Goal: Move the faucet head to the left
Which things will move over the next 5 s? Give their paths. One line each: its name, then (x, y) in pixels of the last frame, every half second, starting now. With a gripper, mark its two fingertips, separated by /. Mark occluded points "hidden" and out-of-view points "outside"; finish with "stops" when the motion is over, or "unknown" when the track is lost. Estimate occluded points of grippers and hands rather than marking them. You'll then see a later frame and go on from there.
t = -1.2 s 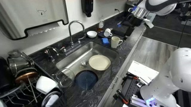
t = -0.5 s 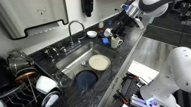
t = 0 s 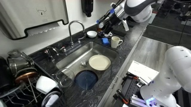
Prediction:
gripper: (102, 30)/(102, 36) (93, 25)/(93, 31) (87, 23)/(87, 29) (86, 24)/(86, 30) (86, 28)/(86, 33) (83, 31)/(83, 36) (82, 30)/(84, 35) (87, 24)/(87, 29) (84, 27)/(84, 32) (84, 28)/(84, 33) (84, 30)/(84, 33)

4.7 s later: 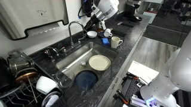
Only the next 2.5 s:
gripper: (84, 29)/(84, 33) (83, 31)/(83, 32) (83, 32)/(83, 33) (81, 32)/(81, 33) (80, 32)/(80, 33) (92, 31)/(93, 35)

